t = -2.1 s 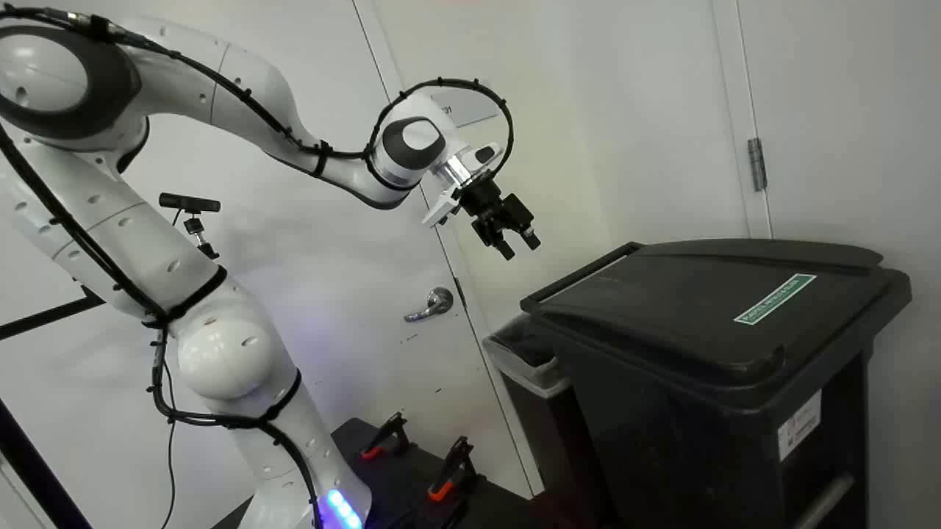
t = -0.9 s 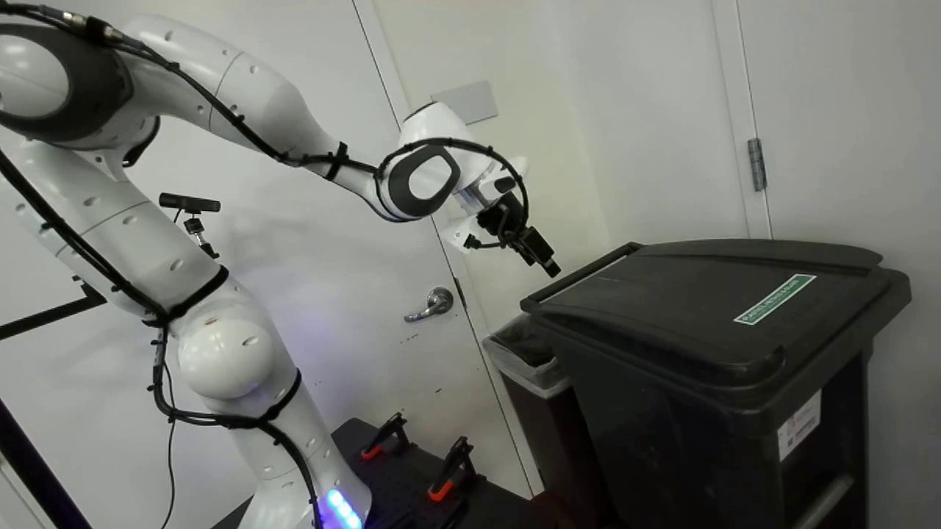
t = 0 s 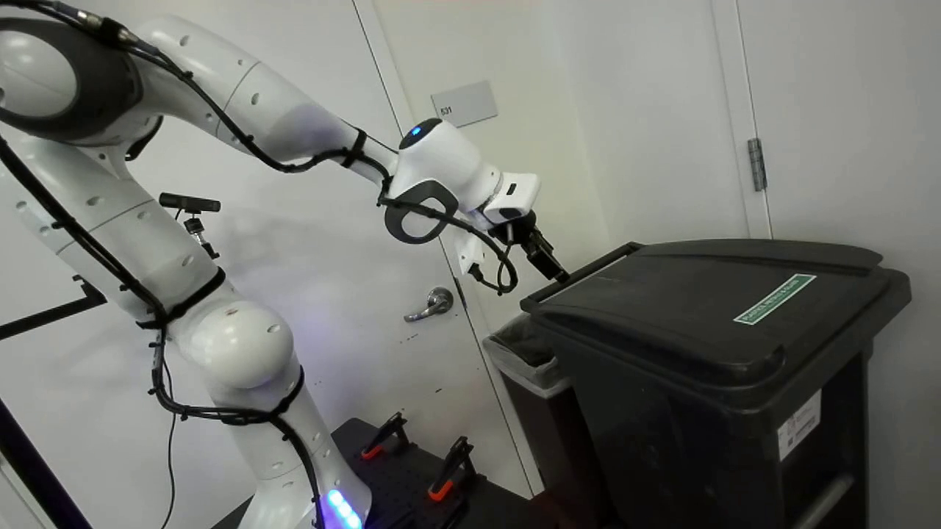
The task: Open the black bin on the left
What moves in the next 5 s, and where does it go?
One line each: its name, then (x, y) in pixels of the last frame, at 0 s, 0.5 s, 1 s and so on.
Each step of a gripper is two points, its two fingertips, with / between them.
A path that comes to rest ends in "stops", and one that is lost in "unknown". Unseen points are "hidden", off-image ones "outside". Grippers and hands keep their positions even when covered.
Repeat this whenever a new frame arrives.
gripper: (566, 278)/(550, 253) (577, 295)/(568, 255) (586, 307)/(579, 262) (601, 326)/(597, 276) (620, 344)/(615, 291) (641, 343)/(635, 288) (641, 349)/(635, 295) (660, 353)/(654, 297) (661, 365)/(657, 311) (679, 352)/(671, 304) (683, 343)/(680, 324)

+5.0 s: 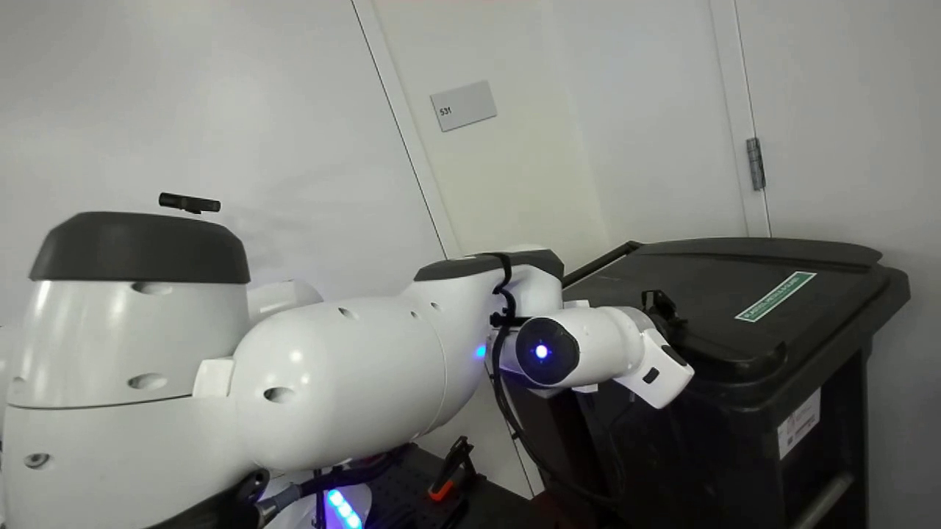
black bin lid: (704, 300) (703, 296) (707, 259) (691, 222) (670, 193) (646, 172) (636, 161) (637, 160) (638, 161) (623, 156) (623, 153)
gripper: (683, 343)/(680, 324) (680, 330)/(677, 318) (657, 278)/(652, 267) (633, 230)/(626, 221) (611, 190)/(604, 183) (584, 161)/(577, 156) (568, 150)/(561, 146) (568, 152)/(561, 149) (570, 154)/(563, 151) (556, 142)/(550, 140) (554, 134)/(547, 134)

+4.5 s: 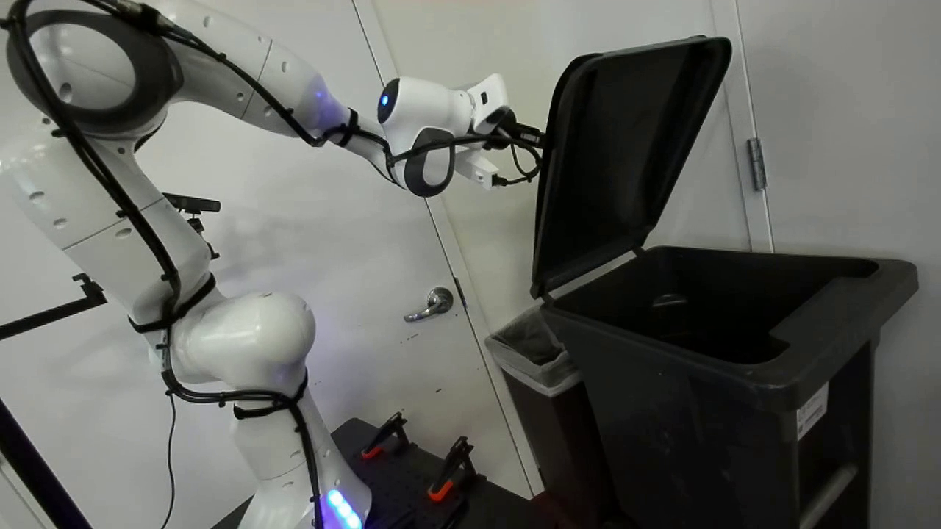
black bin lid: (623, 156) (623, 153) (618, 151) (605, 151) (590, 153) (575, 156) (566, 160) (561, 165) (555, 171) stops
gripper: (557, 142)/(550, 140) (553, 135)/(547, 134) (563, 133)/(557, 135) (546, 135)/(540, 139) (520, 138)/(515, 143) (508, 137)/(504, 142) (501, 136)/(498, 141) (493, 141)/(490, 147) (487, 150)/(484, 156) stops

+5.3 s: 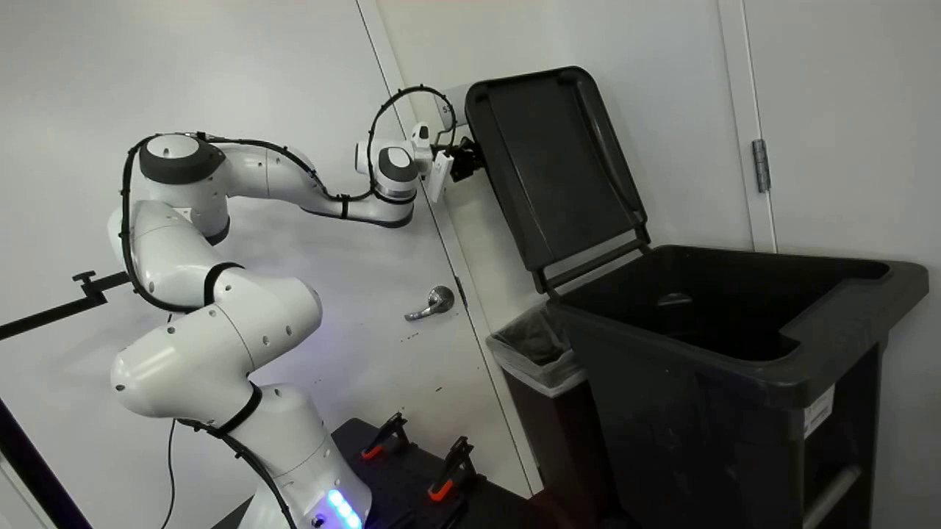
black bin lid: (553, 172) (558, 168) (562, 165) (562, 167) (558, 172) (557, 175) (558, 172) (552, 176) (539, 192) (531, 197) (528, 198)
gripper: (489, 158)/(487, 163) (493, 154)/(487, 171) (500, 149)/(495, 165) (498, 151)/(497, 154) (491, 161)/(490, 162) (491, 161)/(490, 162) (490, 161)/(490, 162) (487, 164)/(486, 165) (469, 188)/(468, 189) (462, 193)/(460, 197) (448, 188)/(442, 203)

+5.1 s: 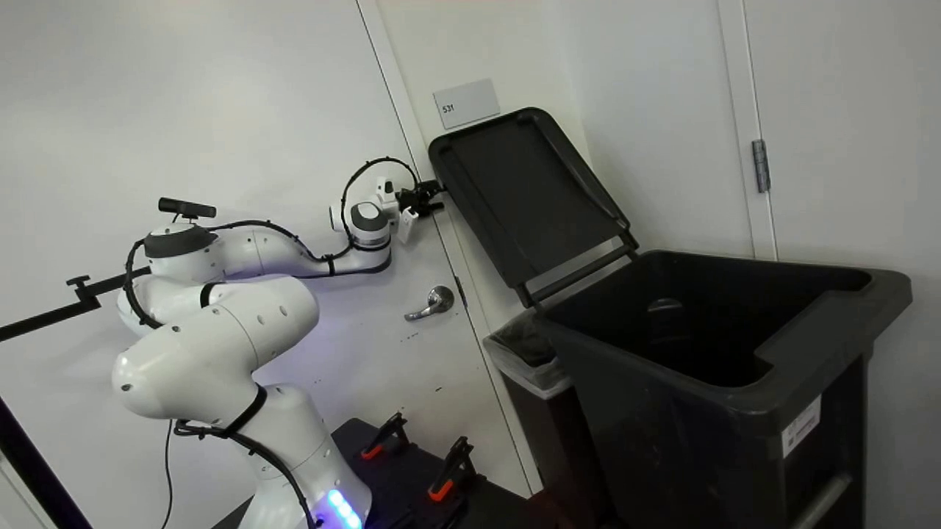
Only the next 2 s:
gripper: (447, 187)/(441, 204) (440, 188)/(434, 208) (435, 193)/(422, 209) (424, 185)/(407, 197) (425, 190)/(406, 195)

